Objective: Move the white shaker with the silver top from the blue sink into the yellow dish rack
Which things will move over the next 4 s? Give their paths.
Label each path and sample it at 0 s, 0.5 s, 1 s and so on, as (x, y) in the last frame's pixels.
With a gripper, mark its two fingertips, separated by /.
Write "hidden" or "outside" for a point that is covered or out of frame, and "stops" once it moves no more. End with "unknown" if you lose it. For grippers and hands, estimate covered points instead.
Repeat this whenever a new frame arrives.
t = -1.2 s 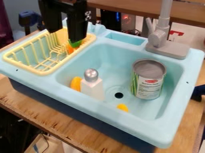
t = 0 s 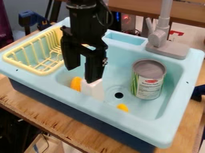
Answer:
white shaker with silver top: (92, 88) (92, 88) (92, 84) (83, 52) (62, 22) (40, 35) (36, 45) (39, 51) (43, 55)
black robot gripper: (73, 68)/(93, 81) (81, 76)/(100, 88) (84, 74)/(99, 84) (71, 40)/(86, 48) (47, 7)/(64, 15) (27, 23)/(44, 29) (26, 34)/(41, 39) (30, 42)/(44, 47) (35, 46)/(48, 51)

